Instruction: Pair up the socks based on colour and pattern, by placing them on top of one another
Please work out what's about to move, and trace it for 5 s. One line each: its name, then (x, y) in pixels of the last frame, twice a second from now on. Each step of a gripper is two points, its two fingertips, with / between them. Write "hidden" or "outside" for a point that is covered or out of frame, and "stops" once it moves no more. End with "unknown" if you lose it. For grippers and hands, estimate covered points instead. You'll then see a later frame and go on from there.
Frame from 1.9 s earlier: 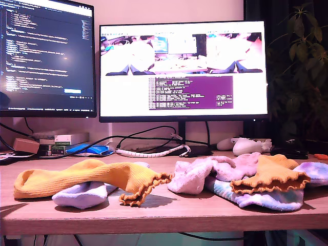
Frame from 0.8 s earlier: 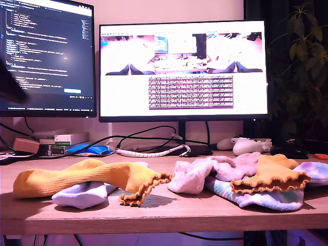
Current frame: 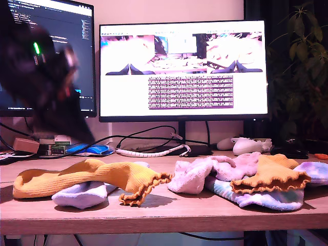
orange frilled sock: (93, 178) (90, 178) (80, 177) (56, 176) (50, 177) (50, 177) (50, 177) (50, 177) (50, 177) (56, 177) (73, 139)
lavender sock: (96, 187) (98, 184) (93, 180) (64, 179) (54, 181) (53, 181) (53, 181) (53, 181) (53, 181) (55, 182) (57, 181)
left gripper: (92, 144)/(95, 142) (89, 166)/(92, 164) (79, 175)/(83, 173) (47, 174)/(52, 172) (43, 157)/(47, 155) (53, 134)/(57, 132) (62, 138)/(66, 135) (64, 158)/(69, 155) (59, 176)/(65, 171) (67, 178)/(71, 175) (87, 128)/(91, 125)

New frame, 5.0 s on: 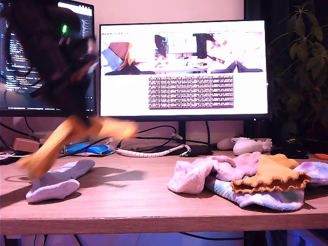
orange frilled sock: (73, 139) (89, 135) (104, 130) (110, 132) (115, 159) (122, 178) (124, 179) (126, 181) stops
orange frilled sock: (273, 175) (273, 175) (273, 175) (273, 175) (272, 171) (260, 156) (232, 127) (204, 99) (156, 101) (135, 137) (134, 172)
left gripper: (87, 128)/(91, 125) (102, 122)/(105, 120) (117, 117)/(120, 114) (122, 117)/(125, 114) (121, 142)/(130, 142) (117, 157)/(131, 157) (105, 148)/(123, 144) (94, 140)/(114, 131) (75, 129)/(98, 120) (67, 125)/(89, 115) (66, 125)/(88, 115)
right gripper: outside outside outside (258, 165)/(268, 168) (257, 161)/(262, 162) (245, 140)/(250, 141) (222, 104)/(226, 105) (198, 69)/(202, 70) (153, 69)/(157, 70) (129, 114)/(133, 114) (128, 165)/(138, 163)

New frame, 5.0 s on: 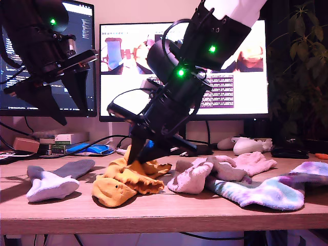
orange frilled sock: (134, 172) (133, 168) (133, 168) (133, 168) (133, 171) (132, 169) (136, 140) (138, 131) (146, 134) (134, 151) (121, 155)
left gripper: (66, 125)/(88, 115) (65, 126)/(87, 116) (65, 125)/(86, 116) (64, 125)/(85, 117) (64, 125)/(85, 117) (63, 125)/(84, 117) (62, 125)/(82, 117) (59, 126)/(79, 118) (57, 127)/(78, 119) (56, 128)/(77, 119) (55, 129)/(75, 120)
right gripper: (128, 165)/(138, 163) (112, 122)/(129, 129) (135, 111)/(149, 116) (130, 139)/(146, 144) (126, 163)/(138, 165) (126, 160)/(132, 161) (134, 115)/(137, 115) (136, 101)/(139, 102) (141, 105)/(145, 105) (130, 127)/(134, 127) (113, 133)/(117, 133)

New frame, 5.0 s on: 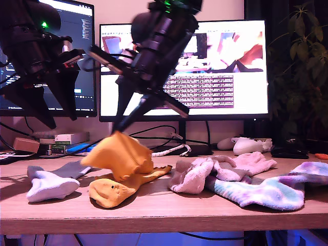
orange frilled sock: (121, 155) (104, 154) (104, 167) (115, 144) (122, 110) (113, 94) (102, 78) (99, 71) (101, 69) (104, 68) (104, 66)
left gripper: (55, 129)/(75, 120) (55, 129)/(75, 120) (54, 129)/(74, 120) (50, 112)/(75, 104) (50, 85)/(75, 76) (56, 58)/(71, 46) (73, 53)/(78, 47) (82, 57)/(85, 54) (85, 63)/(89, 60) (75, 33)/(78, 30) (79, 29)/(82, 25)
right gripper: (113, 133)/(117, 133) (100, 126)/(105, 127) (108, 159)/(115, 160) (116, 125)/(122, 126) (118, 71)/(122, 72) (110, 53)/(114, 55) (99, 34)/(103, 35) (94, 26)/(98, 28) (93, 23)/(97, 26) (99, 24)/(103, 26) (101, 23)/(105, 26)

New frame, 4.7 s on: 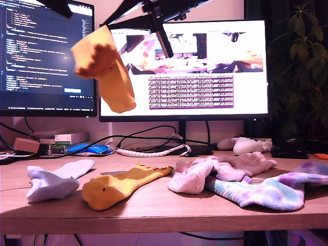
orange frilled sock: (105, 67) (104, 66) (102, 64) (106, 64) (101, 73) (90, 85) (96, 84) (130, 86) (128, 118) (127, 150) (119, 159)
left gripper: (69, 18)/(72, 14) (86, 36)/(89, 33) (103, 55)/(106, 51) (95, 50)/(99, 47) (91, 47)/(95, 44) (92, 44)/(95, 41) (99, 36)/(104, 32) (130, 35)/(135, 31) (129, 83)/(133, 78) (129, 130)/(132, 126) (109, 148)/(113, 144)
right gripper: (102, 25)/(106, 27) (101, 23)/(105, 25) (99, 20)/(104, 23) (102, 22)/(106, 25) (132, 37)/(133, 46) (173, 46)/(171, 61) (202, 14)/(205, 18) outside outside (270, 53)/(272, 56) (269, 53)/(271, 57)

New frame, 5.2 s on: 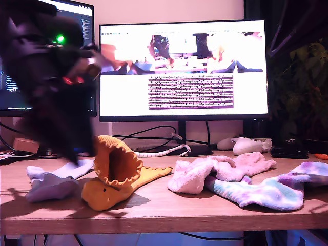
orange frilled sock: (117, 161) (116, 161) (116, 161) (115, 161) (116, 162) (125, 165) (133, 168) (140, 174) stops
left gripper: (77, 164)/(95, 156) (88, 135)/(106, 124) (96, 128)/(117, 115) (101, 160)/(126, 149) (111, 164)/(129, 155) (129, 153)/(135, 149) (134, 147)/(139, 144) (128, 147)/(144, 140) (120, 126)/(133, 119) (110, 100)/(120, 95) (100, 75)/(106, 72)
right gripper: (269, 53)/(271, 56) (267, 51)/(269, 55) (266, 50)/(268, 54) (263, 52)/(265, 56) (259, 57)/(262, 61) (259, 57)/(262, 61) (259, 57)/(262, 61) (258, 58)/(260, 61) (238, 64)/(244, 69) (194, 103)/(208, 112) (150, 143)/(171, 156)

